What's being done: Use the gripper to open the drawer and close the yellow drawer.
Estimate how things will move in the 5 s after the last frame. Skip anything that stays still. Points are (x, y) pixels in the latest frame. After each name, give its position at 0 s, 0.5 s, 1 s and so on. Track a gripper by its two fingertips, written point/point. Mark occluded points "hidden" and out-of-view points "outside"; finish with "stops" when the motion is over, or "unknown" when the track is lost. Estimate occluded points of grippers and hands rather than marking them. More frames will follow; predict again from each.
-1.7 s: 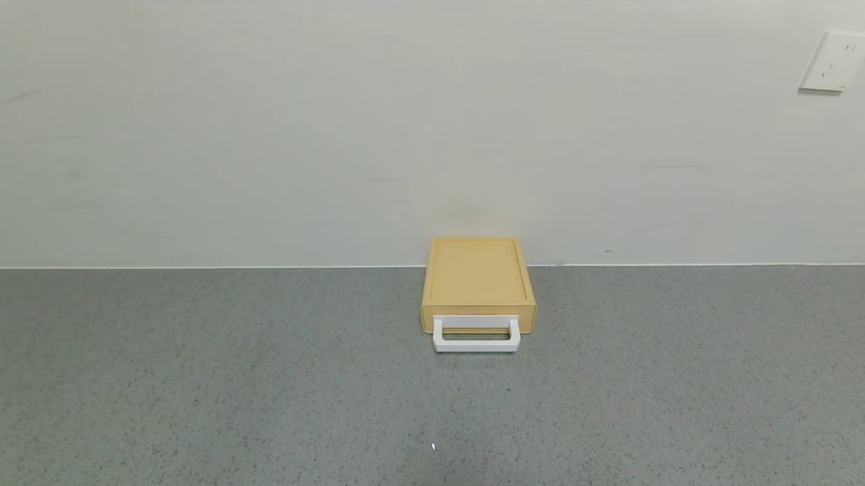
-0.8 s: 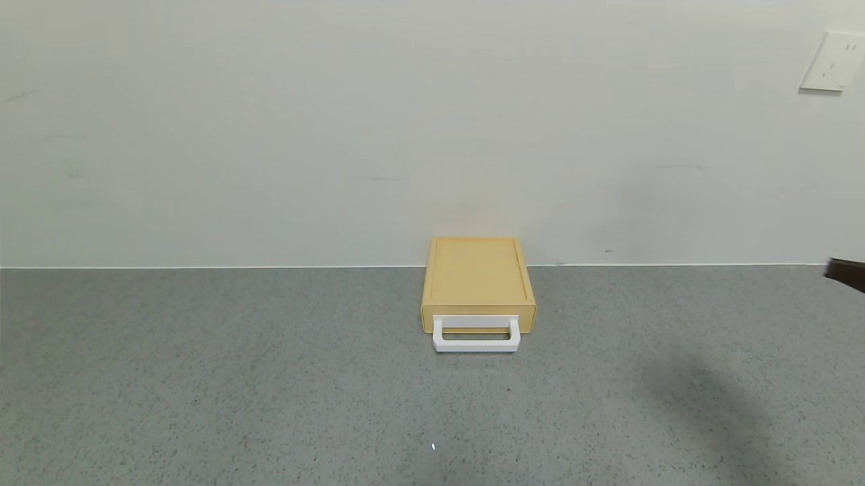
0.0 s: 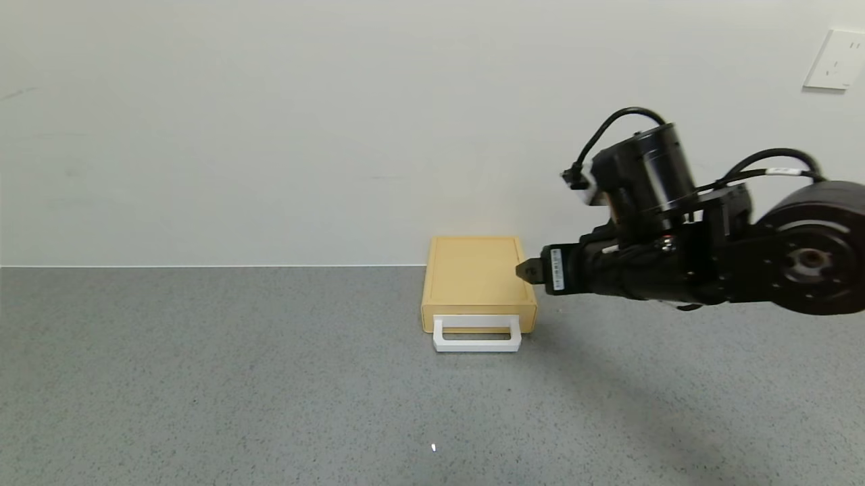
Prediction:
yellow drawer with white handle: (478, 289) (478, 289) (478, 289) (478, 289) (478, 289) (478, 289) (479, 297) (480, 309) (480, 324) (480, 340) (480, 351)
robot's right gripper: (520, 274)/(587, 269) (462, 302)/(524, 297) (448, 320)/(507, 314) (446, 331)/(503, 327) (449, 325)/(503, 323) (452, 335)/(506, 331) (449, 353)/(505, 348) (452, 368)/(511, 364) (450, 391)/(512, 385) (447, 405)/(511, 398) (445, 418)/(511, 409)

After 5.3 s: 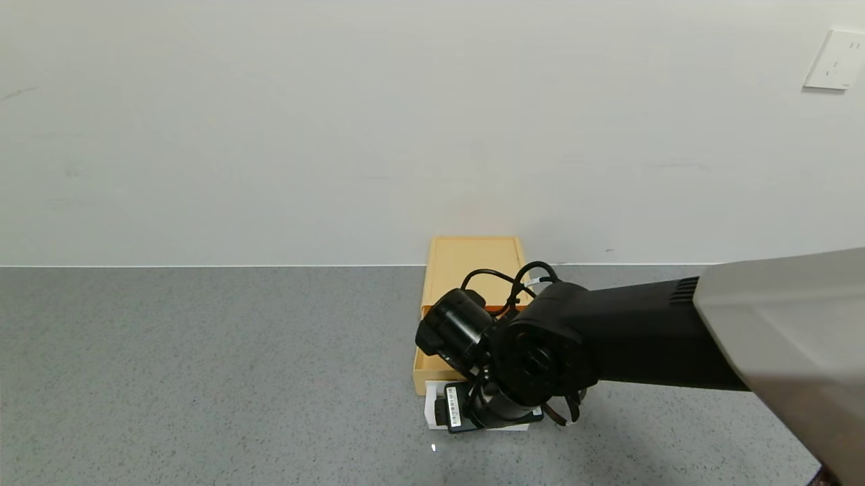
robot's right gripper: (449, 421)/(516, 411) (455, 382)/(526, 371) (497, 315)/(565, 310) (572, 260)/(621, 267) (596, 249)/(642, 260) (594, 250)/(640, 260) (566, 280)/(619, 283) (523, 339)/(589, 337) (484, 378)/(557, 369) (453, 392)/(523, 385) (450, 392)/(516, 384)

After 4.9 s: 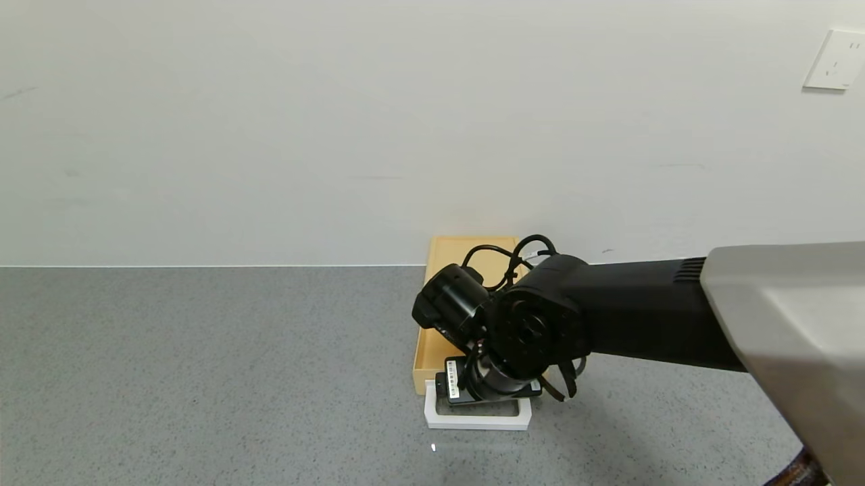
yellow drawer with white handle: (480, 351) (481, 346) (481, 329) (480, 311) (479, 296) (478, 289) stops
robot's right gripper: (450, 394)/(518, 387) (451, 380)/(516, 373) (452, 365)/(514, 358) (448, 342)/(507, 335) (446, 324)/(502, 319) (444, 315)/(498, 310) (442, 308)/(498, 303) (451, 249)/(521, 243) (528, 226)/(597, 217) (645, 246)/(714, 228) (861, 285)/outside

